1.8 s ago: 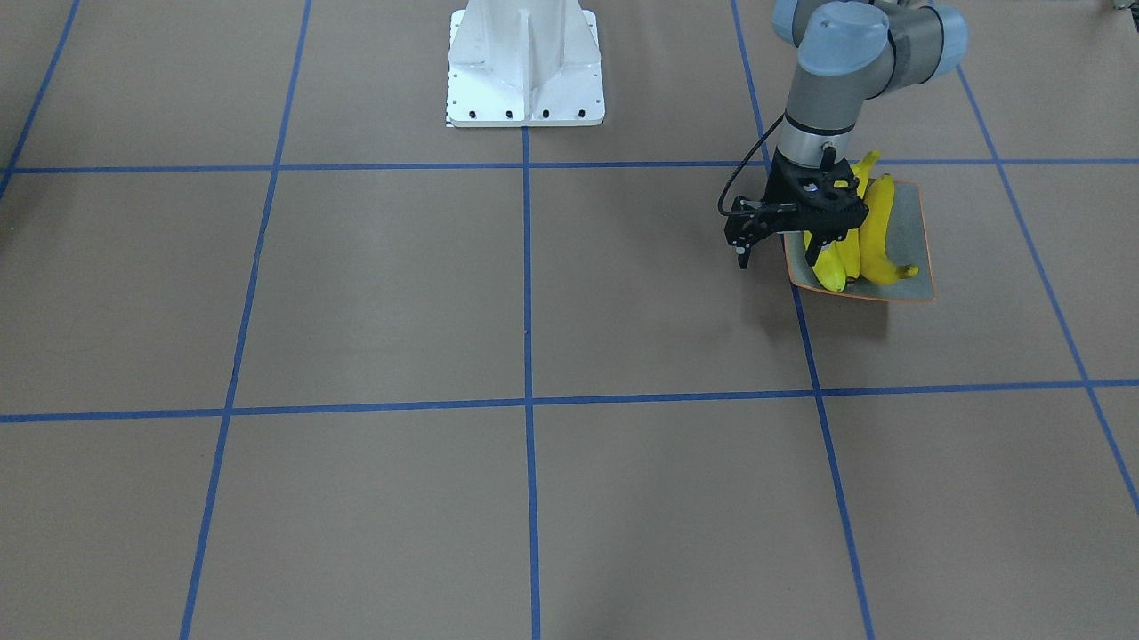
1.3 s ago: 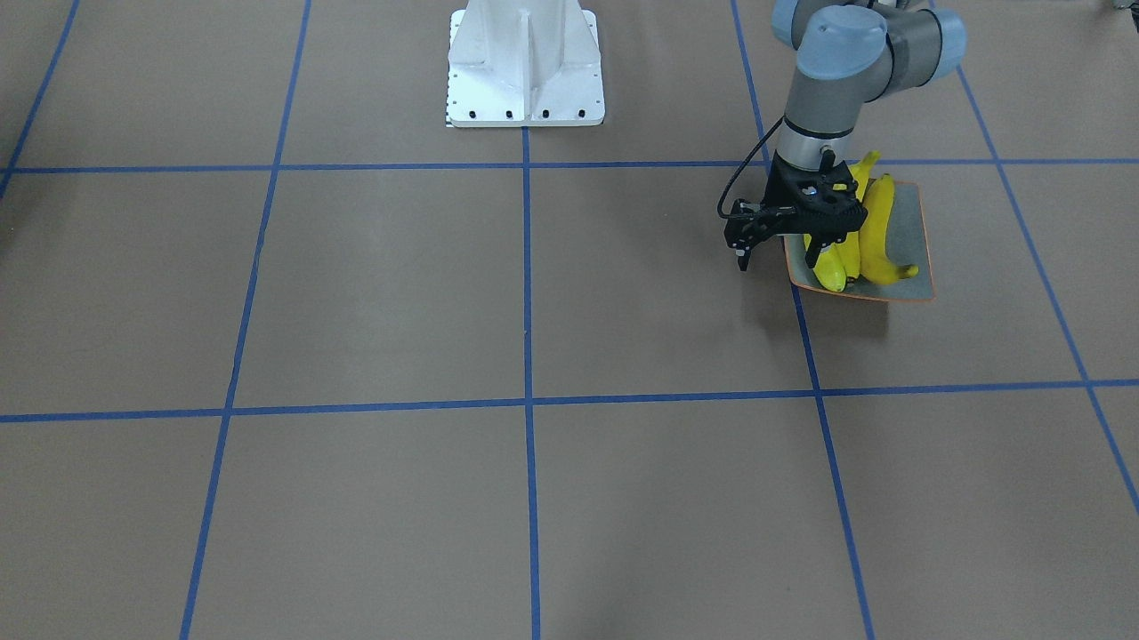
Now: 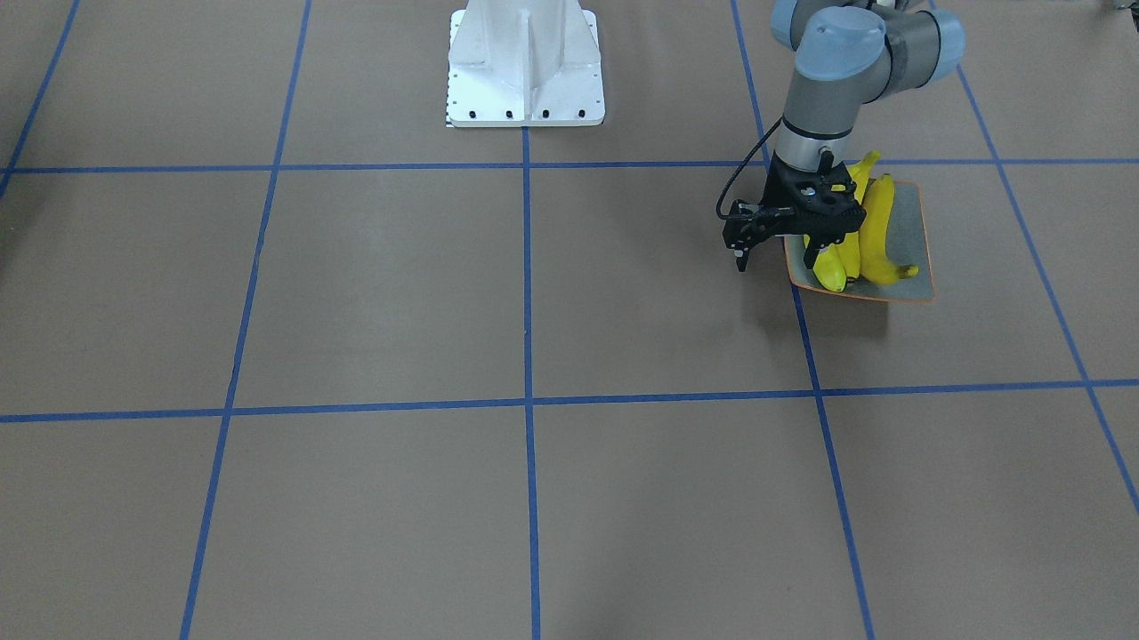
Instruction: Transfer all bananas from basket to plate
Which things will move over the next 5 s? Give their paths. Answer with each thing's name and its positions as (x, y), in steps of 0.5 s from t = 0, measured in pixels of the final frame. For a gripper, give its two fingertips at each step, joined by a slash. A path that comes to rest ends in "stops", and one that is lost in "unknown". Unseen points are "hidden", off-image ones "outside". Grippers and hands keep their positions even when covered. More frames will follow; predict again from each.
yellow banana: hidden hidden hidden hidden hidden hidden hidden (257, 184) (352, 158) (384, 142) (401, 129)
robot's left gripper: (805, 267)/(743, 269) (804, 266)/(742, 268) (802, 266)/(740, 268) (773, 266)/(710, 264) (708, 255)/(645, 250) (642, 223)/(578, 213) (590, 184)/(527, 168) (547, 130)/(488, 104) (518, 108)/(466, 83) (506, 101)/(454, 74) (486, 86)/(433, 58)
robot's right gripper: outside outside outside outside outside (63, 241)/(37, 248) (203, 205)/(177, 212) (294, 185)/(269, 194) (355, 170)/(330, 179) (405, 147)/(380, 161) (419, 132)/(396, 149)

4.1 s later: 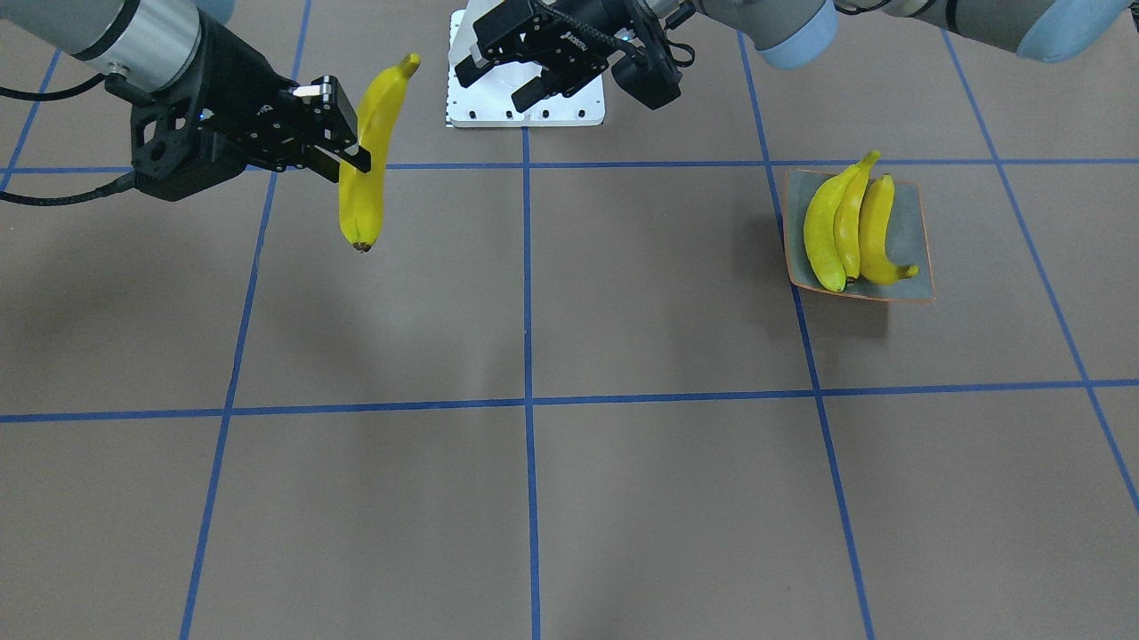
yellow banana: (370, 153) (387, 140) (404, 126) (420, 114) (427, 103) (427, 103) (428, 105) (431, 114) (443, 129) (454, 144) (514, 164)
robot's left gripper: (515, 107)/(464, 82) (504, 100)/(452, 73) (481, 82)/(427, 54) (471, 86)/(416, 58) (455, 88)/(399, 58) (447, 88)/(391, 61) (437, 83)/(390, 61) (423, 81)/(398, 70) (424, 82)/(399, 70) (429, 89)/(404, 79) (493, 144)/(470, 138)
robot's right gripper: (366, 167)/(341, 177) (410, 142)/(386, 157) (420, 131)/(396, 149) (421, 117)/(398, 135) (428, 106)/(406, 125) (430, 105)/(407, 125) (429, 108)/(406, 127) (429, 112)/(407, 130) (438, 92)/(384, 138) (425, 92)/(363, 143) (345, 137)/(279, 182)

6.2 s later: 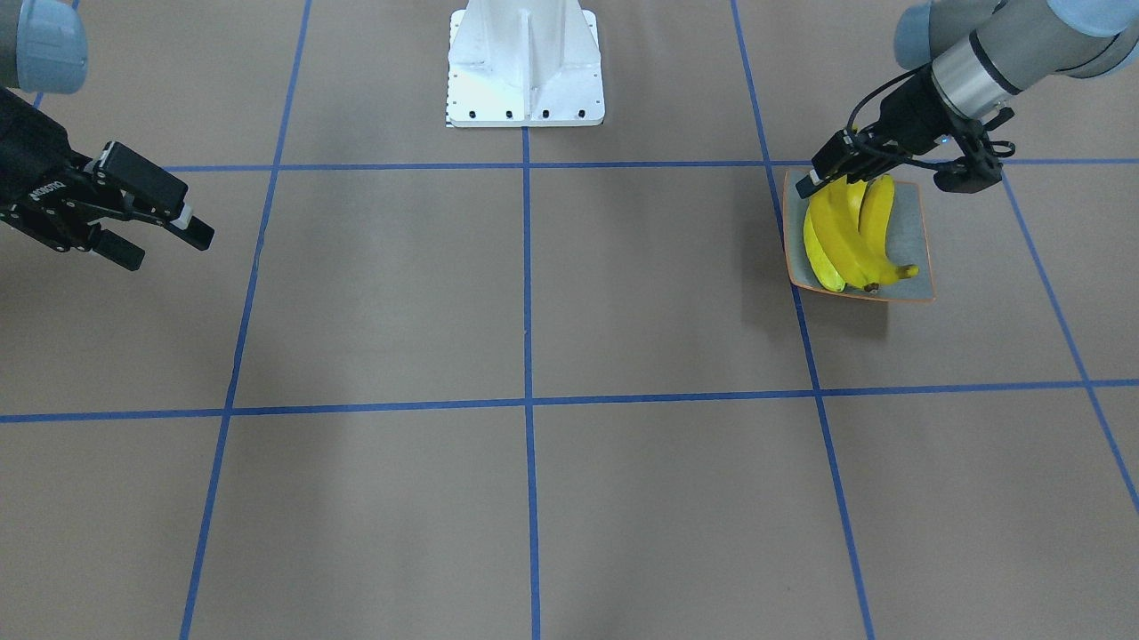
yellow banana: (840, 231) (816, 216) (807, 212) (809, 216) (812, 219) (813, 224) (814, 227) stops
robot's left gripper: (814, 194)/(797, 193) (811, 187)/(793, 185) (791, 183)/(772, 181) (802, 191)/(783, 189) (806, 195)/(787, 194) (808, 198)/(789, 198) (810, 202)/(791, 202) (811, 203)/(792, 203) (831, 206)/(788, 206) (834, 200)/(790, 199) (888, 214)/(843, 206)
robot's right gripper: (208, 243)/(143, 263) (208, 255)/(143, 272) (212, 261)/(147, 277) (213, 261)/(147, 277) (212, 264)/(147, 280) (211, 267)/(145, 282) (210, 269)/(145, 285) (210, 270)/(145, 285) (210, 271)/(145, 286) (209, 271)/(144, 286) (194, 273)/(129, 288)

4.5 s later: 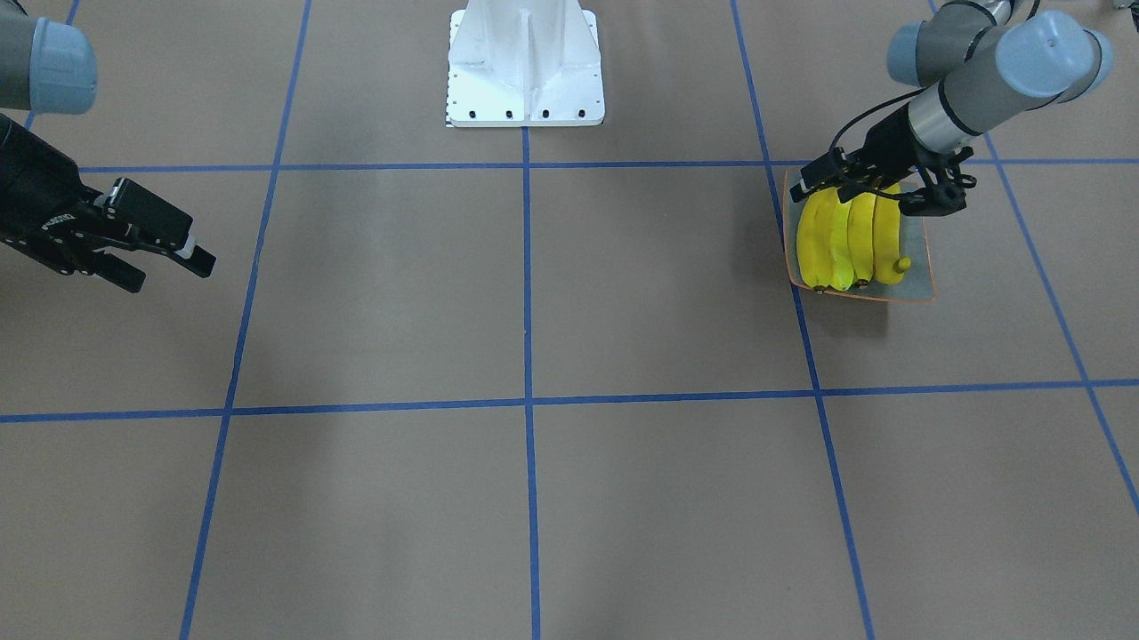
robot's left gripper: (835, 200)/(791, 198) (892, 216)/(847, 208) (1031, 271)/(965, 262) outside/(1075, 270) outside outside outside stops
robot's right gripper: (209, 271)/(144, 286) (192, 274)/(126, 289) (95, 322)/(16, 334) outside outside outside outside stops

